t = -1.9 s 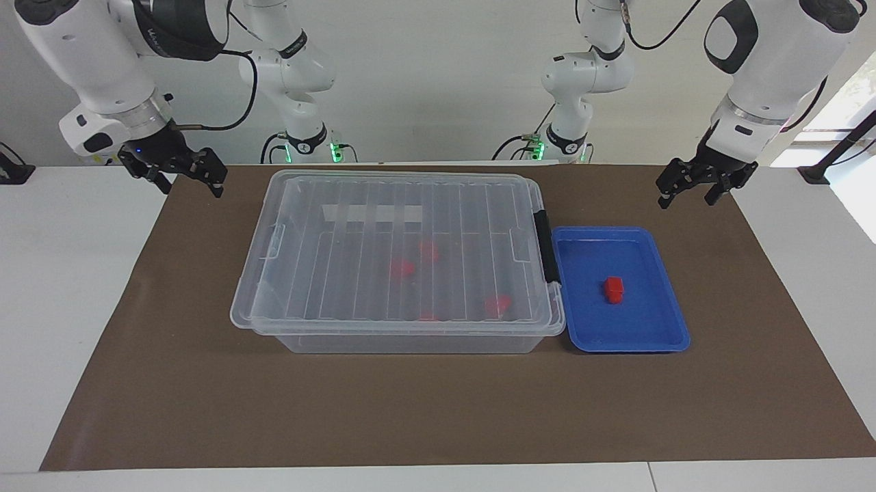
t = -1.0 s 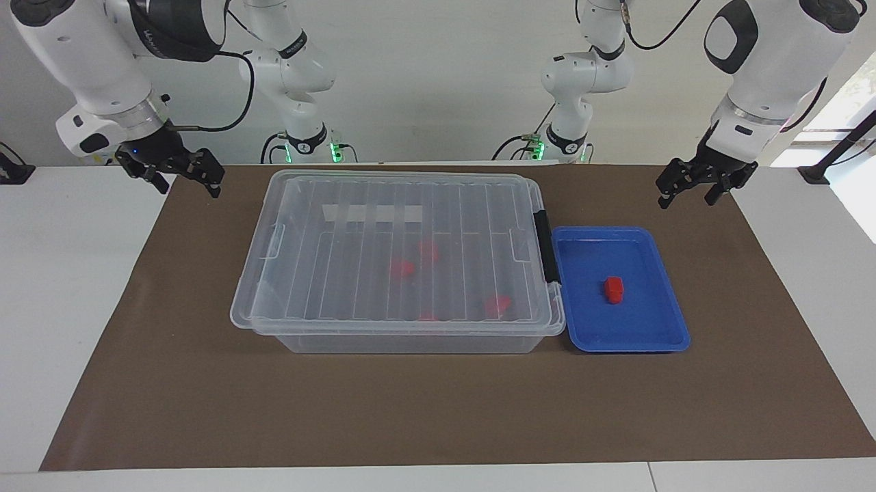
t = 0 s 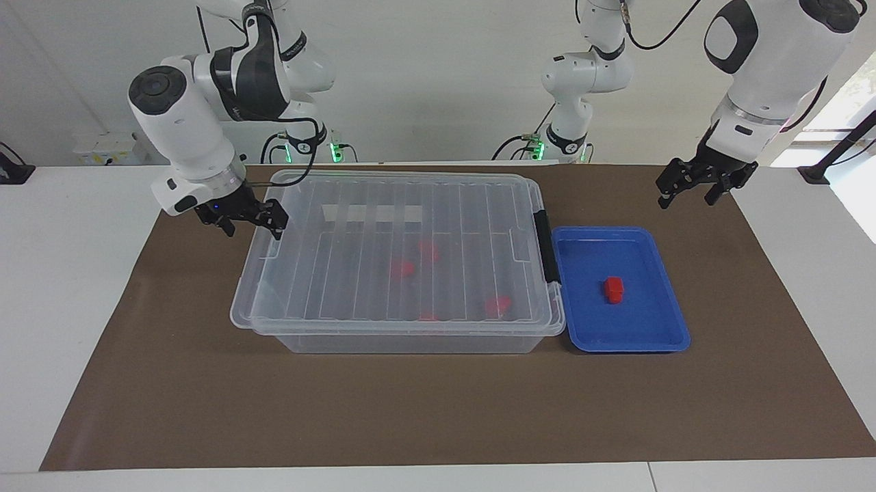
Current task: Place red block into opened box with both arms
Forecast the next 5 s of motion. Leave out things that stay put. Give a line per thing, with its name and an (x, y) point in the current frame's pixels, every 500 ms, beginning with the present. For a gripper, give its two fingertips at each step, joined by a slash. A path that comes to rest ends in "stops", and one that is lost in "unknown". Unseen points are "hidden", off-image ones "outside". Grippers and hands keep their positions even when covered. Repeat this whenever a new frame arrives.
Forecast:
clear plastic lid: (397, 247) (397, 247) (393, 247) (375, 247) (354, 247) (334, 247) (313, 246) (301, 246) stops
robot's left gripper: (668, 204)/(711, 200) (668, 204)/(711, 200) (668, 204)/(711, 200) (668, 204)/(711, 200) (668, 204)/(711, 200) (667, 204)/(711, 200) (664, 205)/(708, 201) (646, 238)/(687, 235) (618, 278)/(654, 275) (603, 290)/(637, 287) (607, 289)/(619, 288)
robot's right gripper: (233, 232)/(277, 236) (239, 234)/(282, 237) (221, 234)/(262, 236) (198, 234)/(239, 235) (183, 234)/(224, 235) (163, 232)/(205, 233) (142, 229)/(184, 228) (128, 228)/(171, 228) (128, 228)/(171, 227) (127, 208)/(174, 207) (140, 185)/(190, 184)

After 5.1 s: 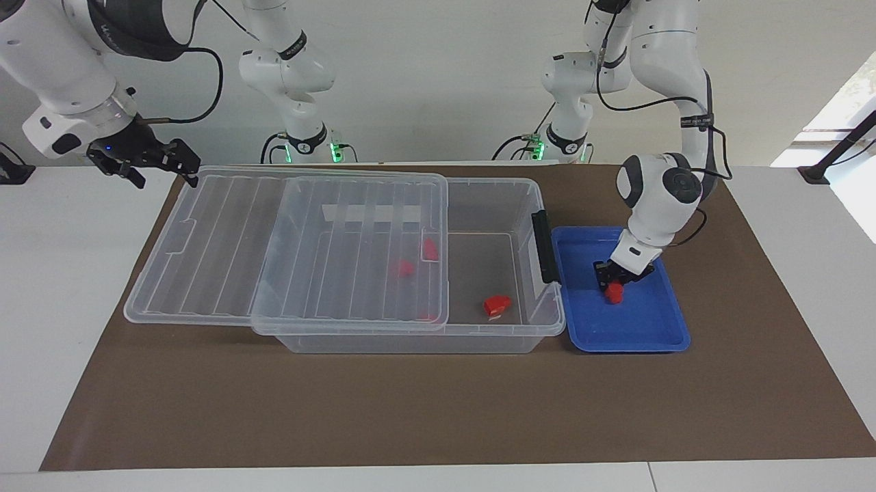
red block: (615, 291) (629, 284) (645, 252) (549, 230) (504, 241) (493, 258) (491, 265) stops
robot's left gripper: (606, 289)/(619, 288) (621, 284)/(634, 283) (635, 249)/(649, 248) (540, 230)/(554, 229) (491, 244)/(504, 242) (486, 259)/(499, 257) (476, 263)/(505, 260) (475, 263)/(509, 258) (484, 238)/(521, 233) (530, 231)/(568, 225) (598, 243)/(637, 237)
robot's right gripper: (143, 183)/(193, 182) (175, 182)/(224, 185) (166, 183)/(214, 186) (165, 182)/(214, 186) (164, 182)/(213, 186) (164, 182)/(213, 186) (164, 182)/(213, 186) (164, 182)/(212, 186) (162, 182)/(210, 186) (139, 191)/(174, 191) (132, 203)/(133, 203)

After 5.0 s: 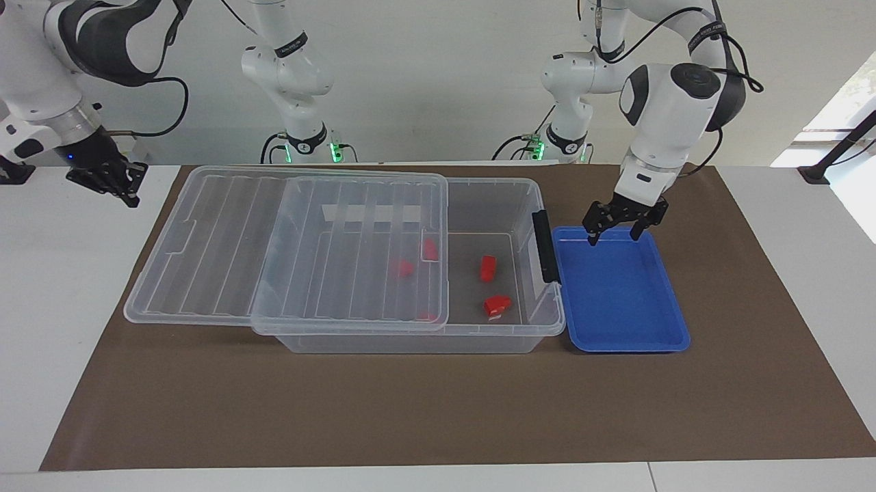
clear plastic lid: (300, 246) (300, 246) (308, 246) (338, 247) (361, 247) (386, 249) (387, 249) (388, 249) (395, 249) stops
robot's left gripper: (595, 243)/(634, 237) (635, 228)/(676, 221) (655, 211)/(697, 204) (654, 211)/(697, 204) (652, 210)/(695, 203) (652, 210)/(695, 203) (652, 210)/(695, 203) (652, 210)/(695, 203) (651, 208)/(695, 203) stops
robot's right gripper: (133, 203)/(133, 203) (146, 226)/(146, 226) (165, 232)/(165, 232) (197, 236)/(197, 236) (218, 243)/(219, 243) (242, 243)/(242, 243) (243, 243)/(243, 243) (244, 243)/(244, 243) (251, 242)/(252, 242) (247, 236)/(247, 236) (210, 185)/(210, 185)

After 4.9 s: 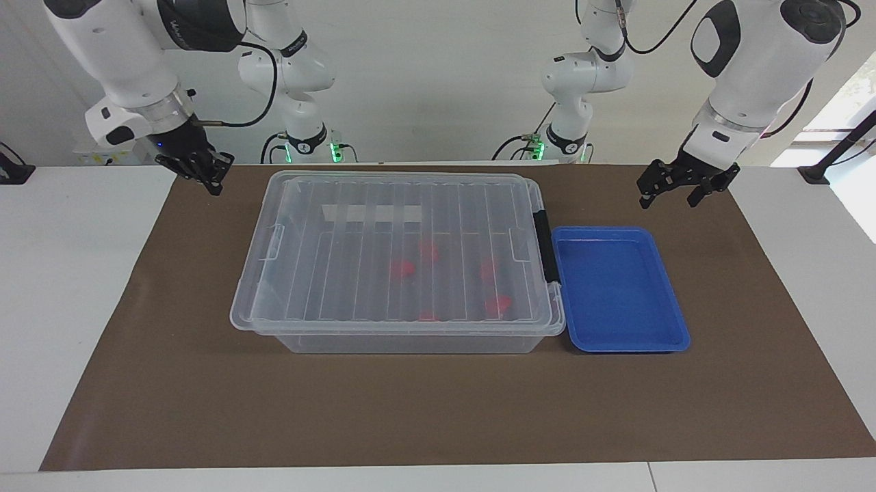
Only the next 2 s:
robot's right gripper: (216, 190)/(216, 190) (197, 180)/(218, 184) (183, 182)/(228, 190) stops

